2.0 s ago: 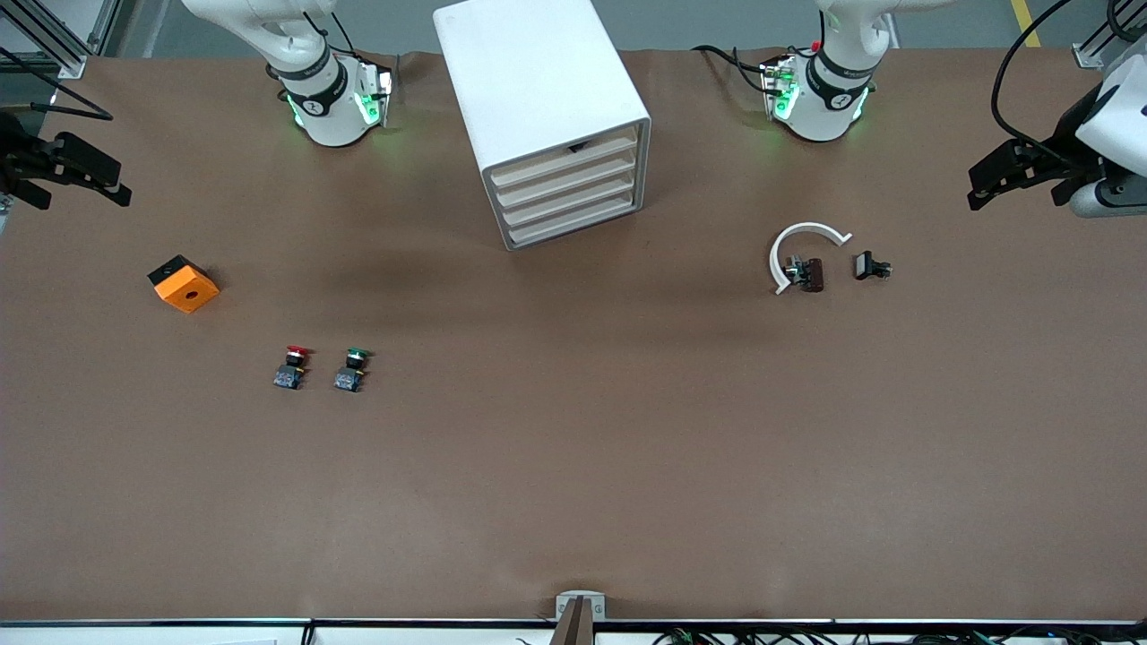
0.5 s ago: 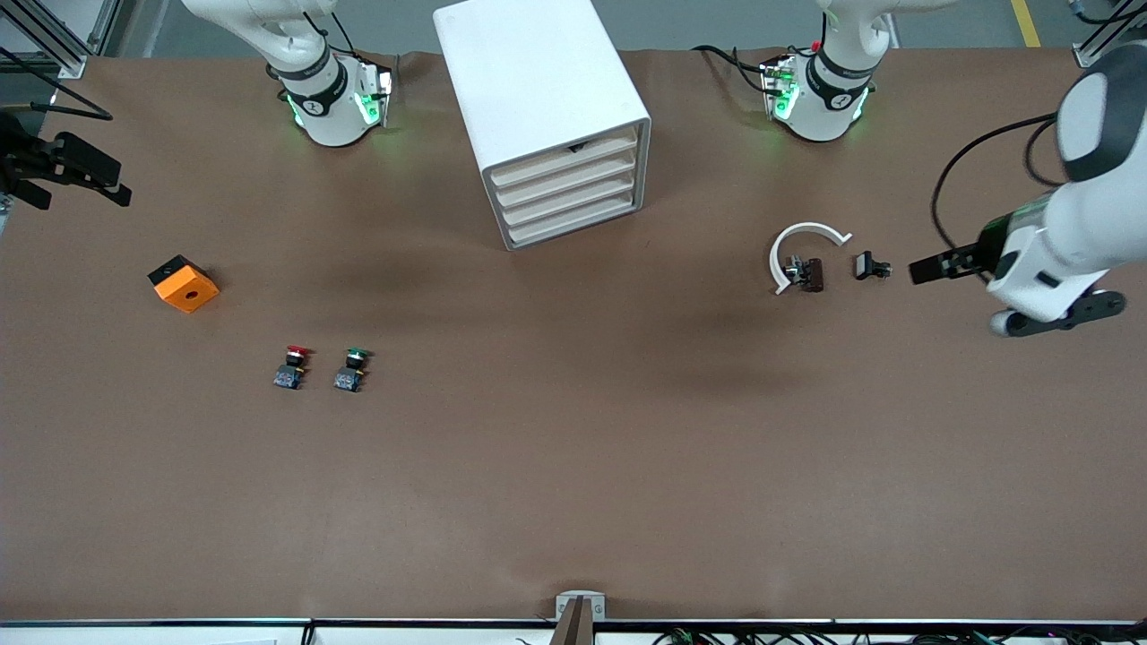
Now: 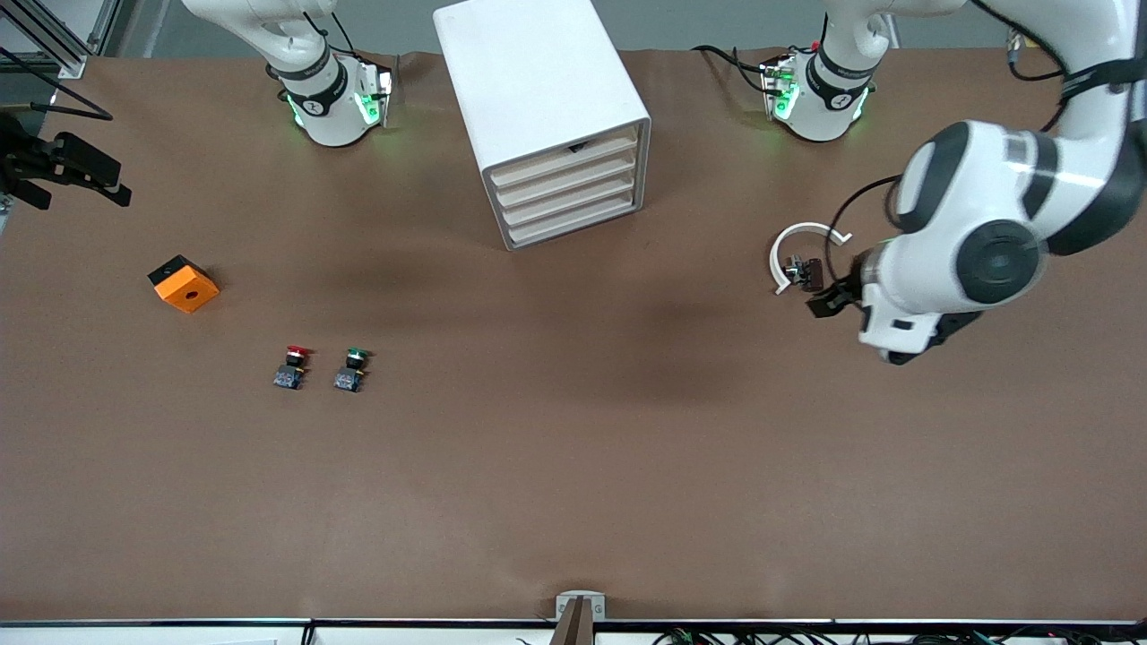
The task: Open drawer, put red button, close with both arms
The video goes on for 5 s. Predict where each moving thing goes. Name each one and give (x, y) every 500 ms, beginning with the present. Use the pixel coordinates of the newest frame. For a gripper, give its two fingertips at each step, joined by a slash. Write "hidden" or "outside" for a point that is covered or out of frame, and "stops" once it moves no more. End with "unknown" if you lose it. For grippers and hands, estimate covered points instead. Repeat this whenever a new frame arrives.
red push button: (292, 367) (292, 367) (292, 367) (292, 367) (292, 367) (292, 367) (292, 367) (292, 367) (292, 367) (311, 350) (333, 329)
white cabinet drawer: (548, 118) (548, 118) (548, 118) (548, 118) (548, 118) (548, 118) (548, 118) (548, 118) (548, 118) (557, 142) (566, 169)
robot's left gripper: (818, 298)/(868, 264) (743, 279)/(770, 232) (668, 252)/(678, 206) (616, 248)/(614, 211) (589, 216)/(586, 192) (582, 203)/(579, 183) (583, 199)/(581, 179) (576, 184)/(574, 169) (574, 180)/(573, 175) (590, 215)/(589, 210) (606, 247)/(605, 241)
robot's right gripper: (51, 202)/(126, 200) (51, 202)/(126, 200) (51, 205)/(125, 203) (75, 271)/(140, 274) (140, 330)/(197, 339) (204, 356)/(250, 370) (245, 372)/(288, 387) (257, 375)/(298, 389) (264, 370)/(304, 384) (278, 374)/(297, 381) (278, 353)/(298, 361)

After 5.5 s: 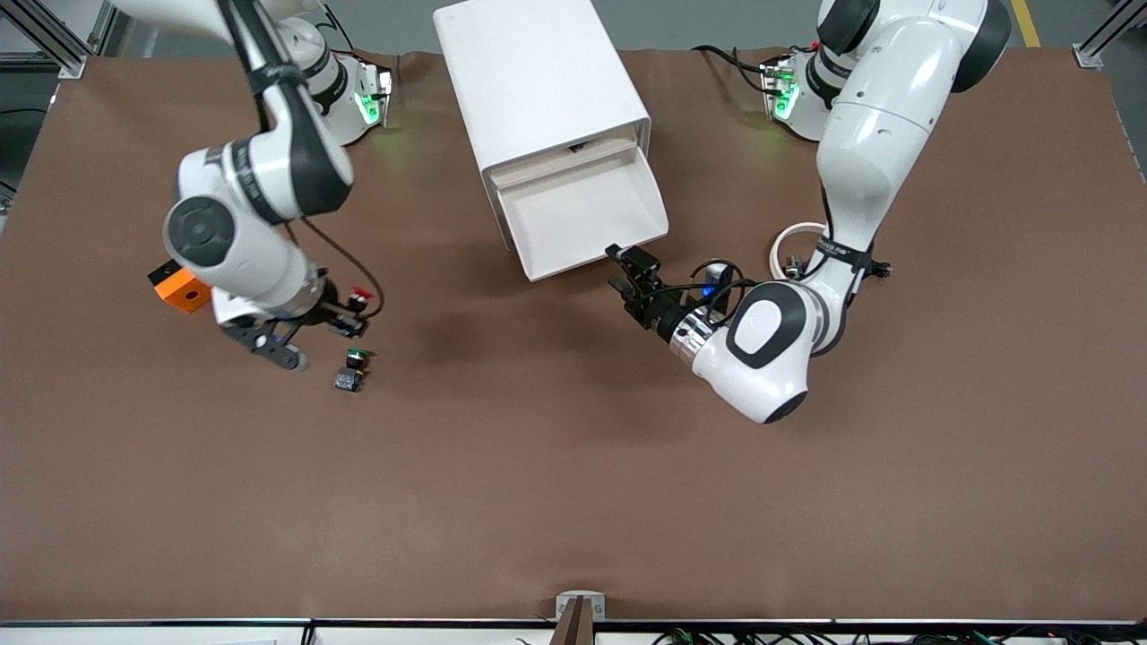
red push button: (353, 310) (463, 256) (552, 222) (600, 219) (615, 215) (614, 213) (609, 215) (609, 215) (609, 215) (599, 194) (587, 173)
white cabinet drawer: (575, 195) (575, 195) (575, 195) (575, 195) (575, 195) (575, 195) (575, 195) (575, 195) (575, 195) (565, 171) (556, 143)
robot's left gripper: (611, 276)/(609, 249) (664, 326)/(668, 271) (736, 332)/(743, 268) (788, 327)/(821, 273) (780, 316)/(830, 280) (721, 322)/(767, 294) (685, 311)/(730, 290) (647, 301)/(693, 282) (611, 279)/(654, 257) (591, 254)/(632, 231) (569, 229)/(608, 206)
robot's right gripper: (341, 317)/(360, 328) (446, 265)/(465, 278) (540, 228)/(558, 241) (581, 227)/(598, 241) (597, 217)/(613, 230) (596, 214)/(614, 228) (571, 200)/(614, 227) (498, 222)/(553, 244) (354, 248)/(420, 260) (190, 253)/(260, 256) (126, 249)/(195, 253)

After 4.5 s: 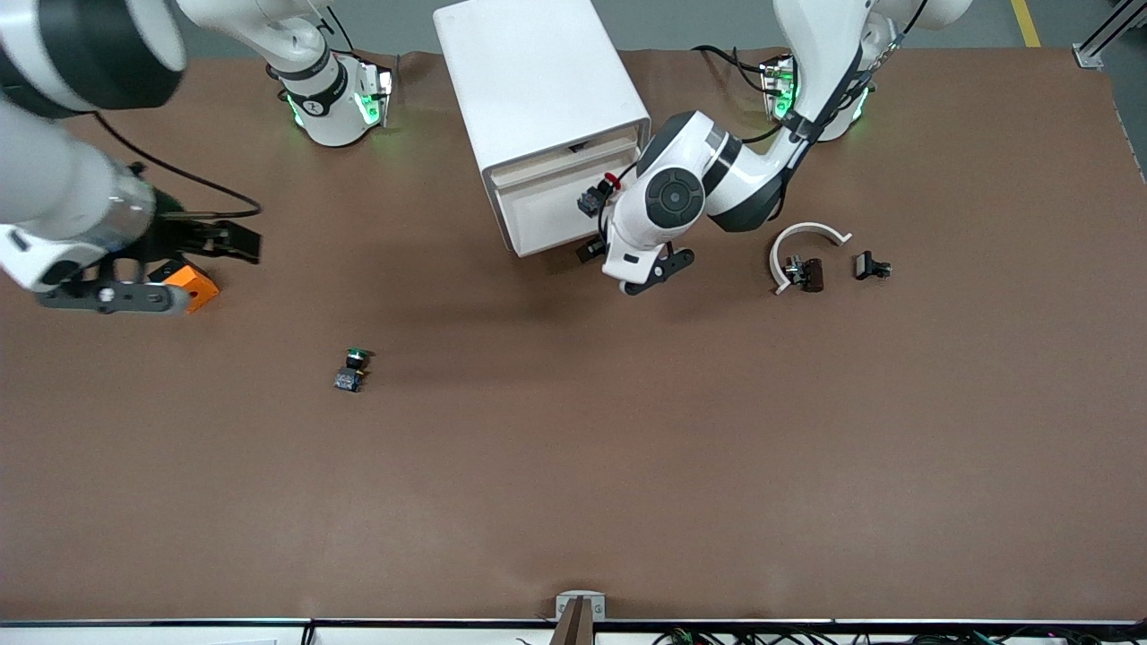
red push button: (599, 193) (586, 172) hidden hidden hidden hidden hidden hidden hidden hidden hidden
white cabinet drawer: (565, 170) (556, 142) (550, 122) stops
robot's left gripper: (590, 252)/(631, 229) (568, 229)/(608, 205) (557, 217)/(595, 191) (561, 232)/(598, 203) (636, 309)/(672, 274) (750, 363)/(780, 317) (873, 367)/(907, 321) (938, 324)/(994, 290) (1017, 262)/(1097, 249) (969, 194)/(1050, 188) (972, 183)/(1049, 178)
robot's right gripper: (185, 253)/(255, 256) (125, 249)/(195, 253) (89, 252)/(159, 252) (57, 243)/(127, 246) (21, 214)/(95, 217) (25, 203)/(98, 206) (41, 192)/(111, 194) stops

